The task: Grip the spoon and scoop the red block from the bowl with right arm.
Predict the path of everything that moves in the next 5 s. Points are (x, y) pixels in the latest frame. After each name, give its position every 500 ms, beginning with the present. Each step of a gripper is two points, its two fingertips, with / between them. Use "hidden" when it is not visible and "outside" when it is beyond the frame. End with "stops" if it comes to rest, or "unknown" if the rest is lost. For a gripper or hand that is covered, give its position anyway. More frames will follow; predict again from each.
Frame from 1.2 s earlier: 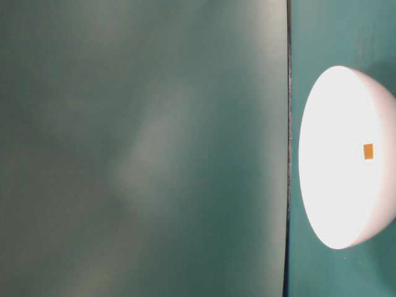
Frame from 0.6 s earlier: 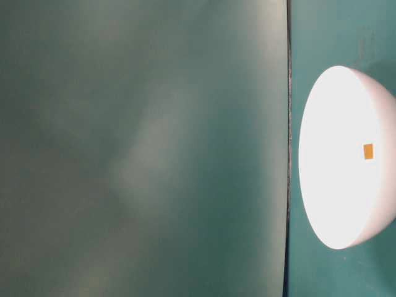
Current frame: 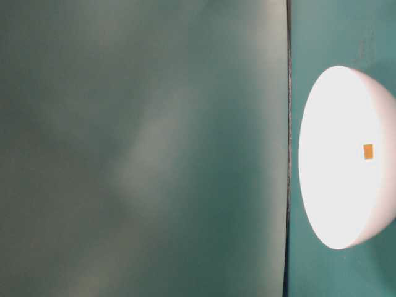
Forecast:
pink plastic spoon: hidden hidden hidden (334, 34) (322, 59) (315, 86) (340, 108) (337, 169) (334, 161) (273, 148) (200, 140)
small red block: (368, 152) (368, 152) (368, 152) (368, 152) (368, 152) (368, 152) (366, 165) (355, 221) (348, 210) (276, 187) (196, 172)
white bowl: (350, 157) (350, 157) (350, 157) (350, 157) (350, 157) (350, 157) (350, 158) (348, 167) (350, 160) stops
robot's right gripper: outside outside outside outside outside (260, 55)/(257, 59) (301, 77)/(290, 81) (296, 136)/(286, 133) (295, 128)/(287, 124) (276, 78)/(271, 79) (143, 73)/(152, 78)

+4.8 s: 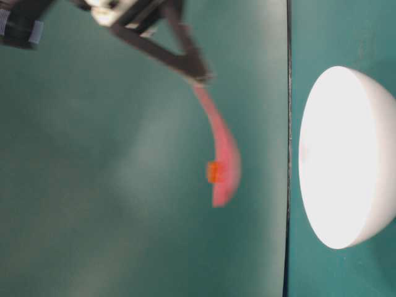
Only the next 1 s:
pink plastic spoon: (222, 140) (159, 141) (160, 140)
small red block: (217, 172) (158, 172) (159, 170)
robot's right gripper: (187, 75)/(193, 78) (124, 74)/(135, 80) (127, 73)/(137, 79)

